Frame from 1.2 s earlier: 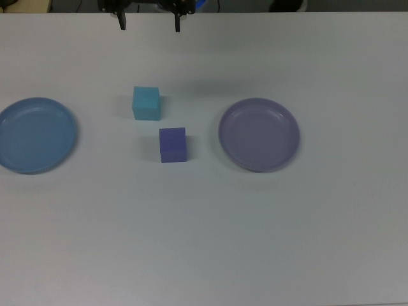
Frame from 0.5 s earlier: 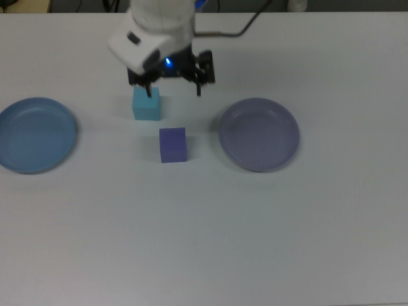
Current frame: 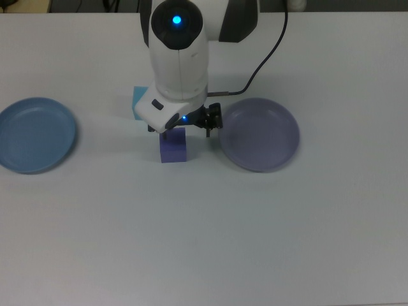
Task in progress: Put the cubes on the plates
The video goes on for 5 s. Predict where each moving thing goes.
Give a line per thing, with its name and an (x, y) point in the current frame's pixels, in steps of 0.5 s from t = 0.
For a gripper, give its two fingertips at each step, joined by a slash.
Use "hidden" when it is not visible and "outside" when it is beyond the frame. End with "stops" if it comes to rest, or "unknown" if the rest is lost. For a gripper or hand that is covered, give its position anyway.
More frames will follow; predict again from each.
purple cube: (173, 145) (173, 145) (173, 145) (179, 142) (189, 137) (259, 124) (256, 128) (253, 132) stops
gripper: (167, 136)/(207, 134) (156, 141)/(195, 140) (155, 148)/(190, 147) (161, 149)/(185, 148) (174, 139)/(199, 138) (246, 124)/(269, 120) (248, 127)/(272, 122) (240, 115)/(276, 109) (158, 97)/(197, 97) (139, 106)/(175, 106) (134, 98)/(169, 99)

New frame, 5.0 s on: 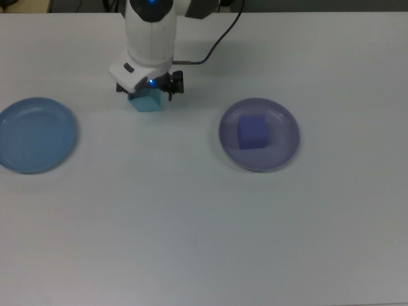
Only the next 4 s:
light blue cube: (145, 96) (148, 94) (148, 94) (145, 95) (129, 100) (58, 100) (30, 135) (20, 138) (19, 145)
gripper: (134, 98)/(169, 99) (125, 77)/(163, 78) (130, 90)/(166, 89) (131, 95)/(165, 94) (118, 99)/(142, 100) (44, 98)/(70, 101) (16, 132)/(40, 137) outside/(28, 128) (41, 89)/(86, 93)

